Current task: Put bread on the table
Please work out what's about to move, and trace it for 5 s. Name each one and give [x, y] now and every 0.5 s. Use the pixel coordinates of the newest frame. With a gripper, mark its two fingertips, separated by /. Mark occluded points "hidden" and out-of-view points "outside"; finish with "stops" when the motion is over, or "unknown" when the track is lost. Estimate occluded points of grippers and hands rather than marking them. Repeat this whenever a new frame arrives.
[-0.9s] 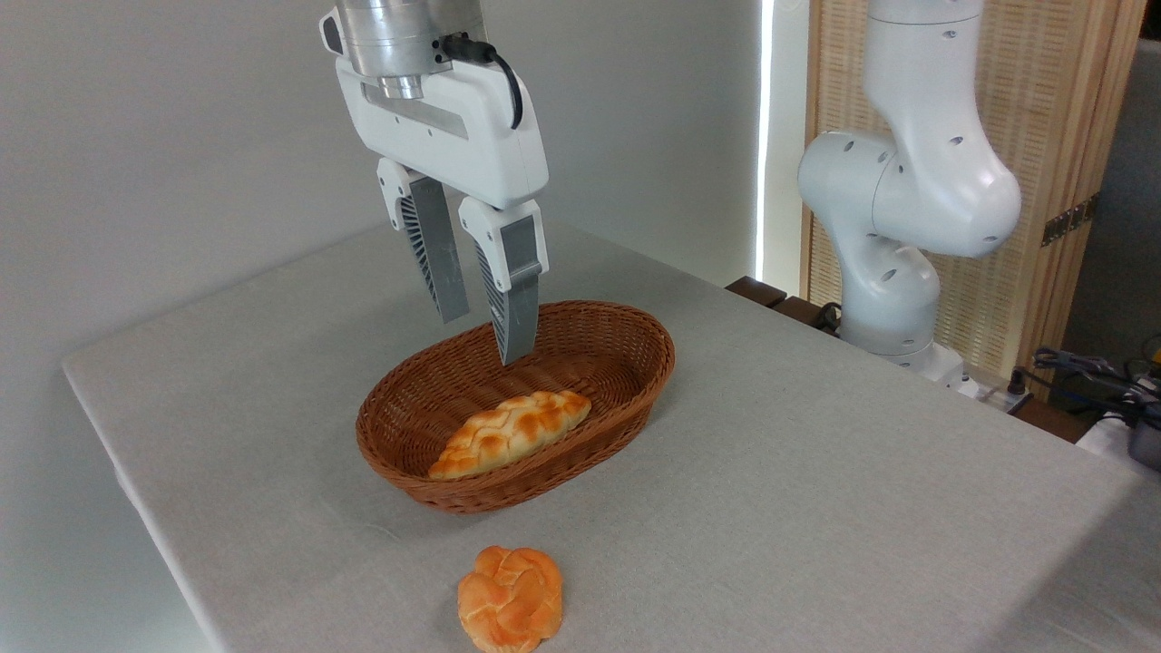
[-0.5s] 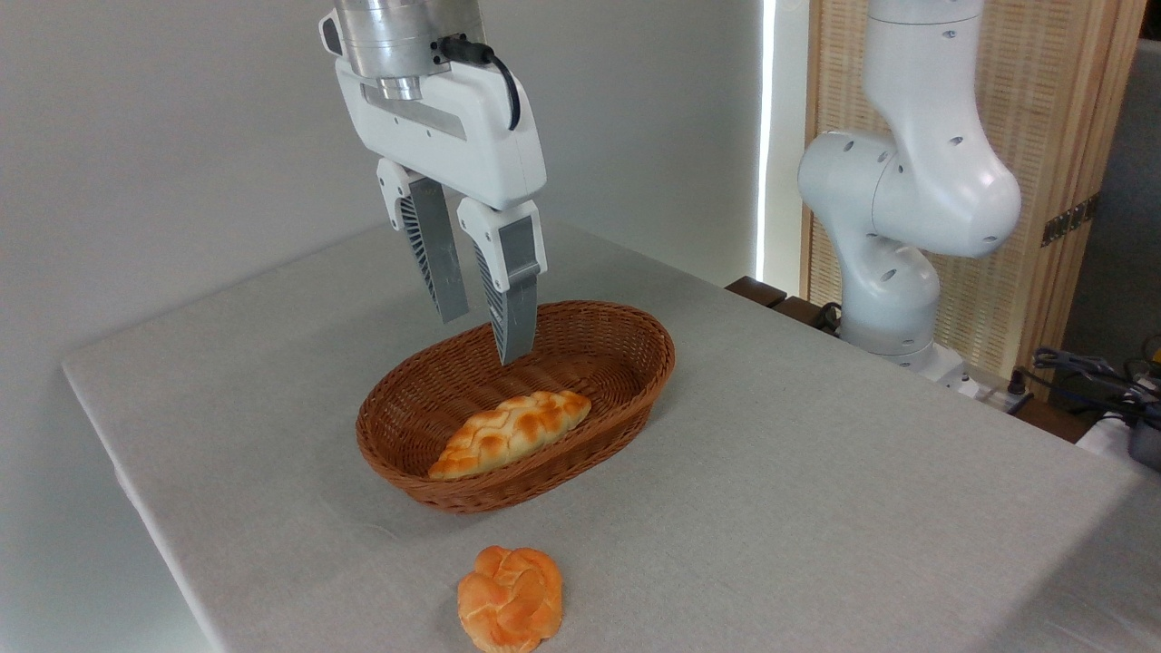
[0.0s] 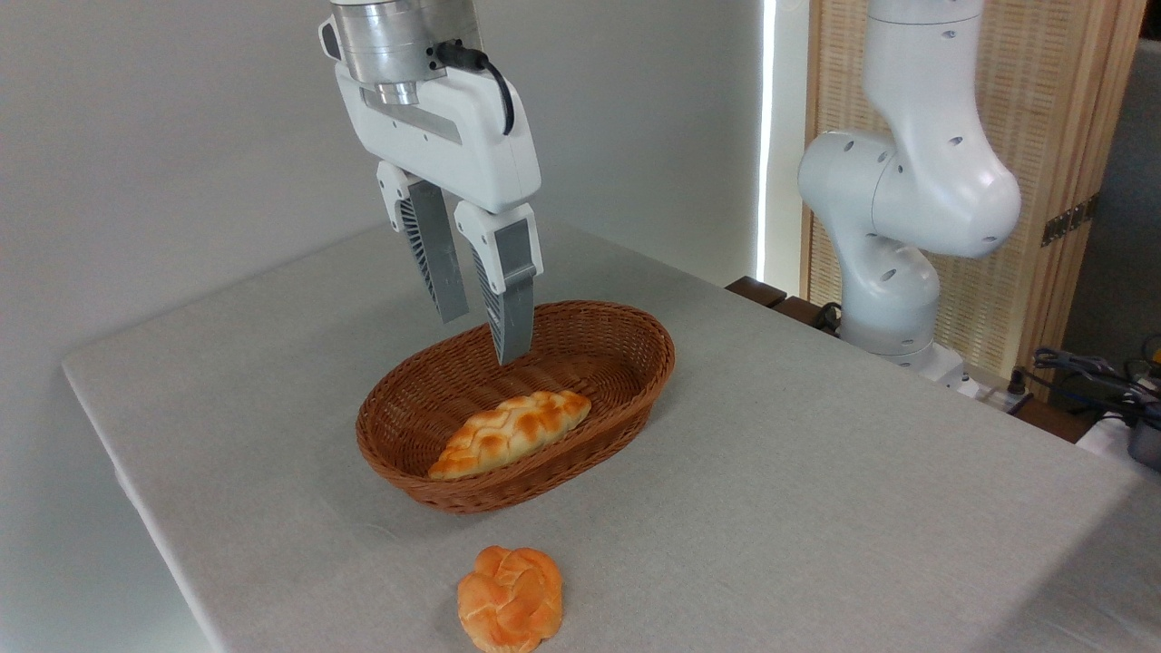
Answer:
long braided bread: [510, 434] [510, 434] [510, 434] [508, 435] [508, 435] [508, 435] [508, 437] [510, 437] [515, 439] [508, 416] [532, 384]
robot gripper: [455, 317]/[513, 359] [444, 319]/[492, 366] [508, 372]/[551, 415] [515, 404]/[557, 446] [502, 398]/[544, 444] [498, 398]/[541, 445] [513, 408]/[555, 450] [524, 412]/[564, 450] [533, 423]/[559, 450] [524, 389]/[548, 418] [548, 355]/[576, 385]

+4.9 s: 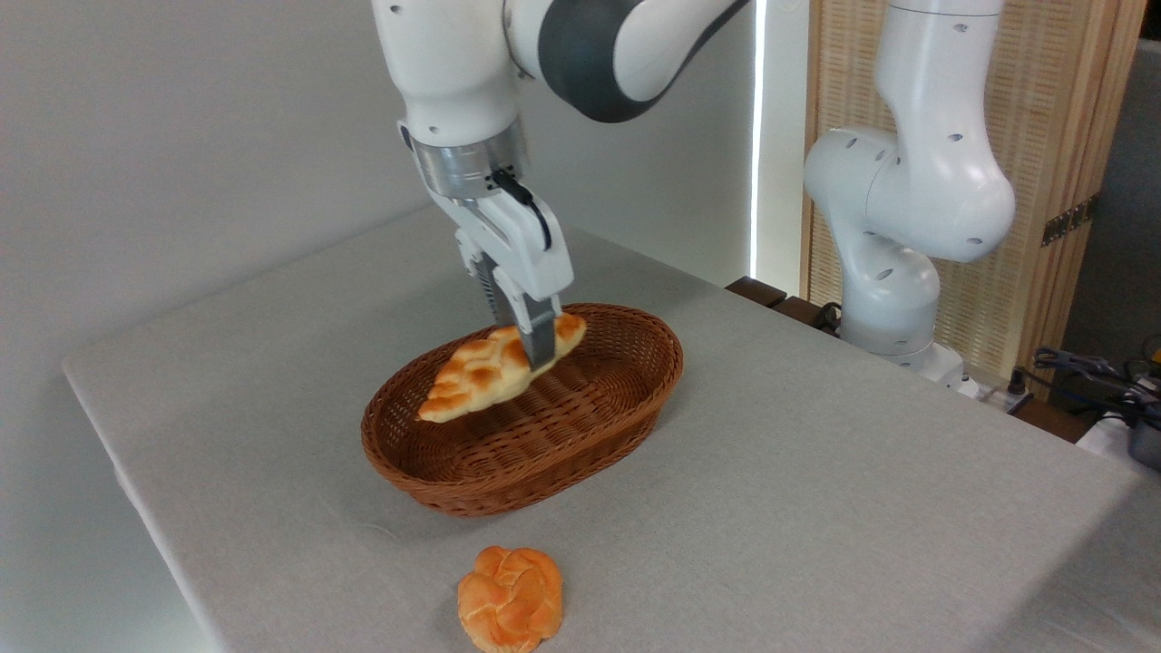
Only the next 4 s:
long braided bread: [499, 366] [666, 453] [698, 511] [704, 530] stops
robot gripper: [515, 339]/[542, 368] [678, 419]/[711, 452] [709, 483]/[744, 515] [693, 464]/[742, 519] [533, 352]/[600, 414] [473, 327]/[539, 383] [412, 303]/[477, 352] [437, 312]/[504, 357] [443, 317]/[510, 361]

